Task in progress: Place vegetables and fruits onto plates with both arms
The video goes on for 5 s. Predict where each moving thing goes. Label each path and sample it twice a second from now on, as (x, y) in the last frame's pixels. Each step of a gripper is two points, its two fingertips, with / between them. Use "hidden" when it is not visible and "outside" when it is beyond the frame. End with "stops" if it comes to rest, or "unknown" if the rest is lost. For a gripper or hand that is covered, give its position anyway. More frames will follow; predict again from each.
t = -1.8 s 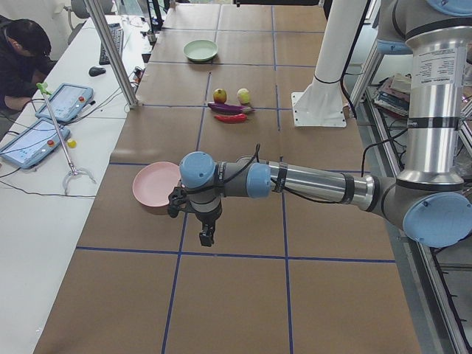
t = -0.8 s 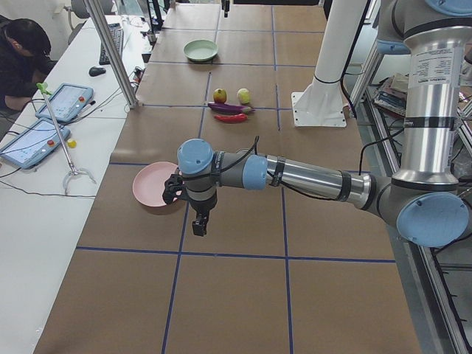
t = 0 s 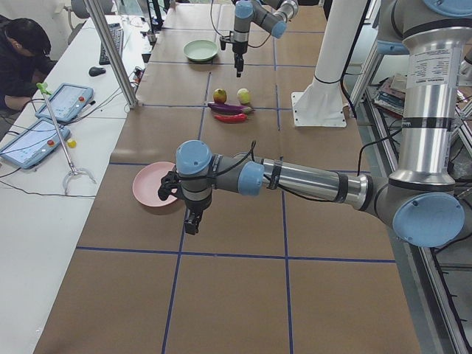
yellow-green round fruit: (243, 96) (243, 96) (243, 96) (243, 96) (236, 81) (227, 67) (203, 48) stops
robot's right gripper: (238, 78)/(236, 69) (242, 93)/(240, 83) (244, 100)/(242, 89) (245, 104)/(242, 93) (240, 93)/(238, 84) (221, 65)/(219, 56) (204, 50)/(200, 43) (204, 51)/(200, 44) (206, 51)/(201, 43) (202, 49)/(199, 42) (209, 70)/(208, 61)

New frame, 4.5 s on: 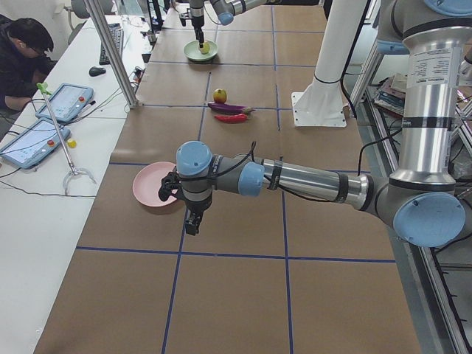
red-yellow pomegranate: (220, 96) (220, 96) (220, 96) (220, 96) (220, 96) (220, 96) (219, 96) (208, 80) (195, 62) (195, 44) (200, 52)
robot's right gripper: (202, 49)/(199, 42) (209, 69)/(208, 61) (222, 94)/(222, 84) (221, 101)/(221, 89) (222, 100)/(220, 89) (223, 102)/(221, 90) (222, 102)/(221, 91) (213, 91)/(213, 82) (198, 63)/(196, 55) (200, 48)/(197, 41) (205, 55)/(201, 48)

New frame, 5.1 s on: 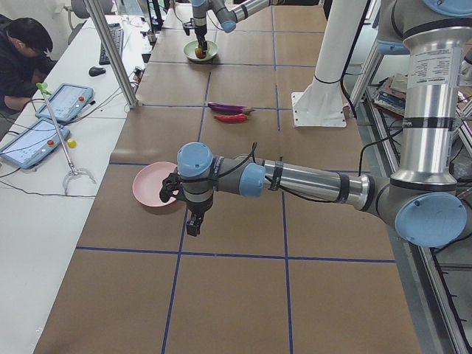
purple eggplant: (229, 108) (229, 108) (229, 108) (229, 108) (229, 108) (229, 108) (229, 108) (229, 108) (227, 105) (209, 110) (180, 122)
robot's left gripper: (197, 232)/(207, 208) (195, 230)/(206, 206) (188, 215)/(198, 192) (194, 174)/(203, 156) (207, 139)/(214, 122) (221, 118)/(223, 104) (230, 108)/(231, 96) (236, 114)/(237, 102) (235, 113)/(236, 107) (219, 105)/(218, 101) (183, 131)/(182, 126)
robot's right gripper: (205, 55)/(202, 49) (204, 55)/(200, 47) (201, 35)/(197, 27) (213, 13)/(209, 5) (233, 6)/outside (242, 6)/outside stops

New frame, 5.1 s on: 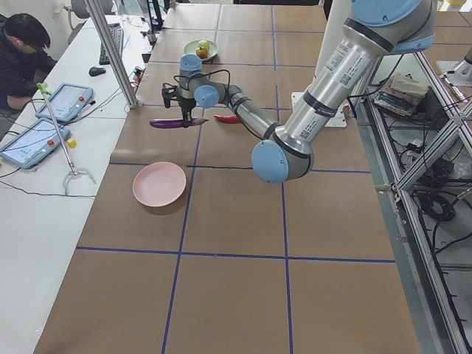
purple eggplant: (177, 123) (168, 149) (159, 176) (154, 190) stops
red chili pepper: (231, 118) (231, 118) (231, 118) (231, 118) (231, 118) (231, 118) (230, 118) (226, 117) (185, 138) (162, 161) (155, 182)
robot's left gripper: (180, 135)/(179, 130) (157, 176)/(158, 171) (164, 194)/(166, 183) (172, 169)/(175, 153) (210, 137)/(211, 124) (240, 124)/(239, 112) (243, 124)/(241, 116) (234, 120)/(233, 117) (198, 136)/(197, 131) (170, 169)/(170, 165) (167, 180)/(168, 171)

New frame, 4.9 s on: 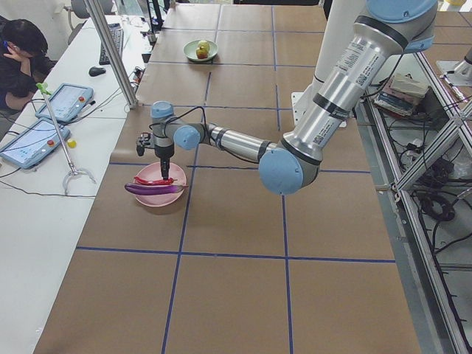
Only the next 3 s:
robot's left gripper: (166, 180)/(167, 172) (171, 183)/(175, 168) (175, 200)/(185, 182) (199, 244)/(208, 220) (222, 267)/(228, 241) stops

